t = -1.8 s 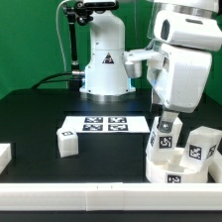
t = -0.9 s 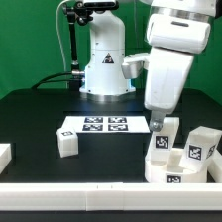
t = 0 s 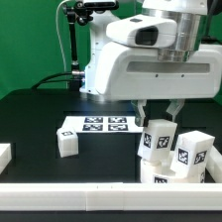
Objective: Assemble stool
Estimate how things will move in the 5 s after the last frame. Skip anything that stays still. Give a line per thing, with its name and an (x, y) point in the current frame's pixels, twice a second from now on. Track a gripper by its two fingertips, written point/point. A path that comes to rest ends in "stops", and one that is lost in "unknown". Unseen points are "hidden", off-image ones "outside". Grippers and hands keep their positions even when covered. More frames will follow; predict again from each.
white tagged stool leg: (157, 142) (152, 143) (150, 143) (153, 143) (159, 143) (162, 142) (166, 141) (162, 142) (160, 142) stops
white tagged stool leg: (192, 155) (186, 156) (186, 157) (190, 157) (196, 157) (198, 158) (200, 159) (198, 159) stops
round white stool seat: (172, 171) (170, 171) (170, 171) (175, 171) (181, 171) (183, 171) stops
gripper: (145, 126)/(163, 124) (144, 124)/(165, 126) (141, 126)/(162, 129) (153, 124)/(168, 130) (161, 124)/(171, 131) (168, 125)/(169, 131) (178, 125)/(171, 129) (182, 120)/(172, 127) (177, 106)/(183, 112) (163, 107)/(194, 112) (156, 109)/(198, 112)

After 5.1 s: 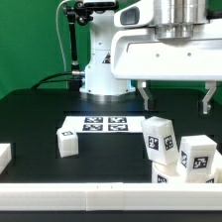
white tagged stool leg: (160, 142) (160, 142) (160, 142) (160, 142) (160, 142) (160, 143) (162, 143) (164, 144) (166, 145) (167, 146) (169, 147)
gripper: (155, 110)/(199, 112) (155, 113)/(198, 111) (152, 117)/(187, 113) (150, 126)/(181, 122) (153, 131)/(178, 128) (155, 130)/(174, 128) (153, 129)/(175, 130) (149, 129)/(170, 132) (153, 129)/(169, 132) (157, 129)/(167, 133) (165, 130)/(163, 134)

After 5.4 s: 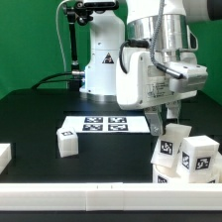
gripper: (171, 130)/(161, 134) (174, 131)/(160, 134) (176, 131)/(161, 133) (180, 120)/(163, 123) (174, 122)/(177, 124) (160, 124)/(186, 125) (153, 124)/(190, 125) (155, 123)/(199, 122) (149, 125)/(191, 125) (151, 128)/(185, 128) (153, 132)/(181, 132)

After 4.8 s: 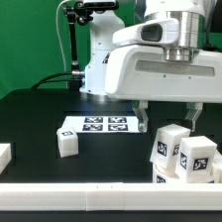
white tagged stool leg: (170, 149) (166, 150) (158, 151) (159, 151) (162, 151) (161, 151) stops
white tagged stool leg: (196, 160) (195, 160) (191, 160) (196, 160) (202, 160) stops
round white stool seat: (186, 172) (184, 173) (177, 173) (181, 173) (187, 173) stops
gripper: (150, 131)/(184, 131) (158, 132)/(177, 132) (146, 132)/(167, 133) (148, 131)/(171, 133) (157, 131)/(175, 133) (158, 131)/(171, 133) (165, 131)/(168, 132) (169, 130)/(163, 131) (170, 130)/(161, 132) (175, 134)/(170, 137) (163, 136)/(158, 139)

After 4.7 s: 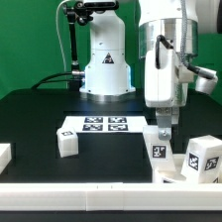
white tagged stool leg: (160, 151) (159, 149) (160, 148) (162, 145) stops
white tagged stool leg: (204, 160) (202, 159) (200, 160) (191, 160) stops
gripper: (171, 136)/(166, 139) (163, 137)/(160, 139) (166, 136)/(159, 138) (173, 134)/(159, 135) (171, 124)/(154, 126) (146, 107)/(134, 105) (126, 109)/(125, 107) (110, 109)/(111, 107) (81, 115)/(96, 116) (72, 116)/(103, 120) (65, 120)/(103, 125)

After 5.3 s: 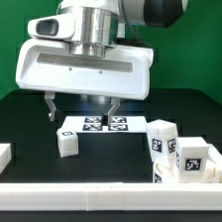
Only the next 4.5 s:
gripper: (60, 121)/(101, 125) (52, 124)/(91, 126) (52, 127)/(91, 126) (49, 129)/(86, 127) (46, 128)/(82, 128) (52, 132)/(87, 133) (47, 135)/(82, 134) (45, 135)/(80, 133) (50, 144)/(84, 140) (51, 146)/(84, 143)

